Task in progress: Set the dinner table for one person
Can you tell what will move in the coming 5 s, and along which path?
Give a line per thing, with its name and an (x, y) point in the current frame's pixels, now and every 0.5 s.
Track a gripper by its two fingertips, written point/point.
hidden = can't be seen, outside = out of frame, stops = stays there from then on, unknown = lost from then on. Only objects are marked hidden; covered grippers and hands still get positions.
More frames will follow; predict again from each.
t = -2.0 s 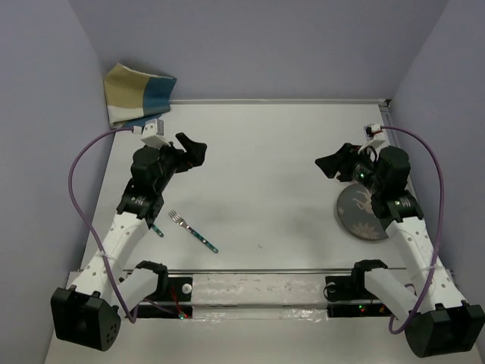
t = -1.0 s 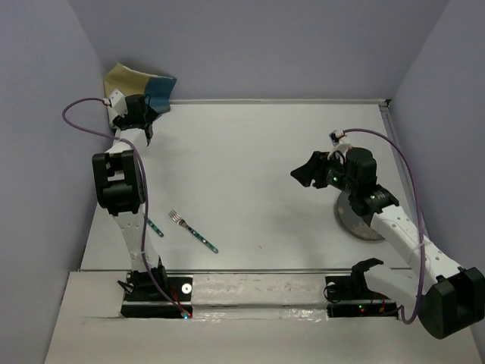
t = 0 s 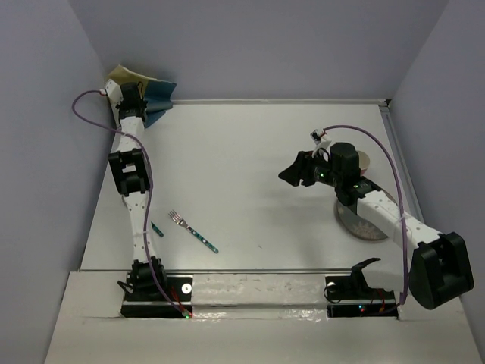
blue and tan checked placemat: (140, 97) (170, 99) (178, 111) (233, 153) (248, 155) (252, 134) (250, 151) (249, 156) (249, 156) (249, 157) (248, 161)
robot's left gripper: (138, 106)/(138, 106) (164, 92)/(164, 92) (164, 95)/(164, 95) (241, 137)/(241, 137) (253, 126)/(253, 126) (238, 94)/(238, 94) (241, 162)/(258, 154) (193, 138)/(204, 130) (202, 136)/(212, 132) (204, 137)/(209, 135) (207, 136)/(207, 136)
robot's right gripper: (278, 175)/(287, 172) (280, 172)/(289, 169) (287, 164)/(297, 161) (291, 165)/(303, 163) (285, 169)/(300, 168) (281, 166)/(297, 164) (286, 171)/(301, 169) (281, 179)/(292, 178) (277, 181)/(287, 179) (277, 179)/(287, 177) (275, 183)/(287, 181)

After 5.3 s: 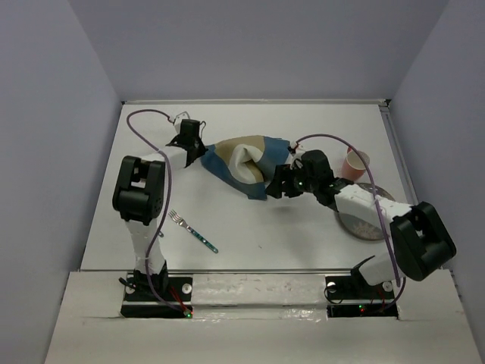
blue and tan checked placemat: (247, 162) (245, 166) (248, 146) (275, 149) (294, 172) (292, 182) (287, 178) (284, 177) (284, 177) (277, 175) (264, 170)
robot's left gripper: (201, 150)/(201, 150) (197, 155)/(197, 155) (196, 145)/(196, 145) (196, 113)/(196, 113) (218, 183)/(218, 183) (241, 193)/(256, 191) (241, 174)/(250, 172) (229, 171)/(242, 166) (235, 159)/(243, 156) (237, 154)/(237, 154) (208, 135)/(208, 135)
robot's right gripper: (264, 191)/(277, 189) (259, 192)/(272, 192) (268, 188)/(268, 188) (296, 112)/(296, 112) (300, 202)/(301, 202) (296, 201)/(309, 200) (287, 209)/(298, 209) (289, 207)/(298, 207) (289, 205)/(299, 205) (289, 208)/(303, 208) (297, 193)/(308, 195)

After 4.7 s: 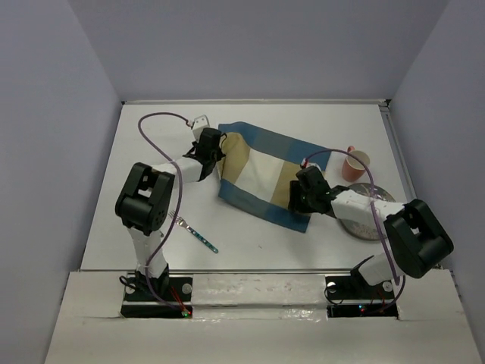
blue and tan checked placemat: (271, 174) (258, 165) (258, 165) (258, 165) (258, 165) (255, 168) (252, 171) stops
robot's left gripper: (217, 151)/(217, 151) (194, 134)/(208, 130) (177, 187)/(189, 180) (182, 194)/(191, 188) (188, 188)/(188, 188) (185, 190)/(185, 190) (183, 198)/(183, 198) (182, 202)/(188, 199) (181, 185)/(192, 179) (186, 162)/(206, 164) (188, 169)/(206, 169)
robot's right gripper: (290, 206)/(302, 206) (300, 185)/(313, 187) (305, 180)/(305, 180) (309, 204)/(315, 206) (311, 205)/(322, 210) (314, 207)/(314, 207) (316, 206)/(316, 206) (317, 208)/(320, 209) (317, 188)/(328, 191) (344, 147)/(354, 150) (338, 147)/(347, 149)

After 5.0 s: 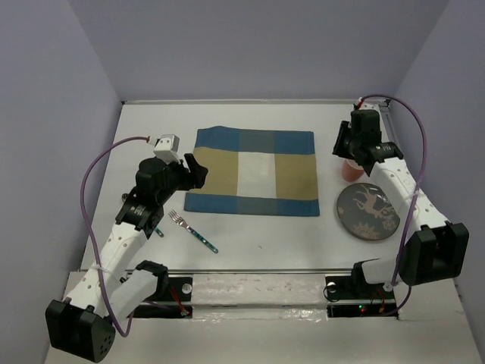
pink mug: (355, 165) (356, 164) (359, 160) (326, 126) (308, 128) (304, 131) stops
grey reindeer plate: (368, 212) (368, 212) (368, 212) (368, 212) (368, 212) (368, 212) (368, 212) (368, 212) (368, 212) (367, 210) (360, 202)
robot's left gripper: (188, 169)/(206, 169) (191, 169)/(209, 170) (193, 170)/(211, 172) (192, 171)/(211, 173) (193, 172)/(212, 174) (192, 172)/(212, 174) (192, 172)/(211, 174) (200, 174)/(219, 178) (208, 178)/(228, 188) (210, 181)/(230, 192) (212, 182)/(231, 193)
robot's right gripper: (336, 147)/(343, 149) (344, 153)/(354, 156) (351, 155)/(351, 155) (326, 117)/(326, 117) (299, 125)/(299, 125) (296, 127)/(296, 127) (295, 131)/(298, 130) (312, 128)/(319, 129) (389, 197)/(397, 214) (395, 215)/(399, 236) (381, 204)/(381, 218)

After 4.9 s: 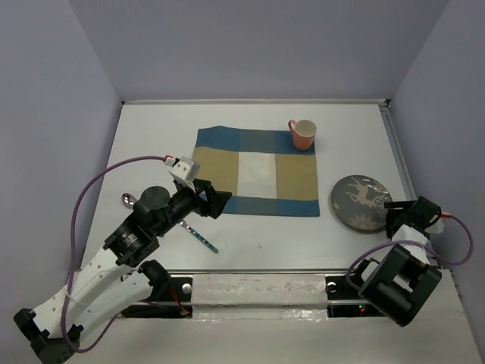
grey reindeer plate: (361, 203) (356, 198) (353, 194) (359, 191) (320, 175) (267, 170) (248, 166) (243, 161) (243, 166) stops
robot's left gripper: (211, 182)/(231, 192) (213, 182)/(232, 191) (210, 180)/(230, 189) (209, 180)/(229, 187) (198, 174)/(220, 180) (186, 168)/(210, 172) (183, 168)/(208, 171) (186, 169)/(210, 172) (186, 169)/(211, 173) (181, 167)/(206, 169) (158, 165)/(185, 162)
robot's right gripper: (384, 205)/(385, 222) (375, 200)/(373, 217) (368, 207)/(367, 214) (370, 208)/(370, 208) (372, 174)/(372, 174) (290, 174)/(290, 174) (268, 165)/(268, 165) (263, 162)/(263, 162) (262, 167)/(265, 170) (267, 165)/(282, 172) (207, 212)/(221, 205)

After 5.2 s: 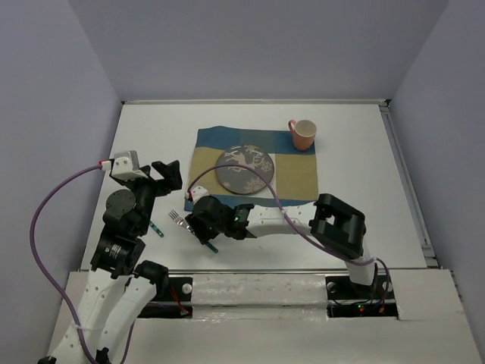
fork with teal handle: (193, 231) (194, 224) (198, 197) (209, 151) (206, 166) stops
robot's left gripper: (150, 165)/(177, 160) (149, 165)/(176, 161) (149, 166)/(176, 162) (155, 167)/(182, 165) (156, 168)/(183, 166) (156, 168)/(183, 166) (154, 168)/(181, 165) (143, 164)/(171, 159) (134, 165)/(162, 157) (134, 163)/(161, 155) (130, 164)/(158, 157)
robot's right gripper: (197, 232)/(209, 222) (201, 233)/(201, 233) (196, 194)/(196, 194) (209, 159)/(209, 159) (207, 169)/(207, 169) (204, 169)/(204, 169) (199, 171)/(209, 172) (156, 191)/(170, 183) (151, 217)/(164, 203) (146, 226)/(155, 214) (153, 228)/(160, 219)

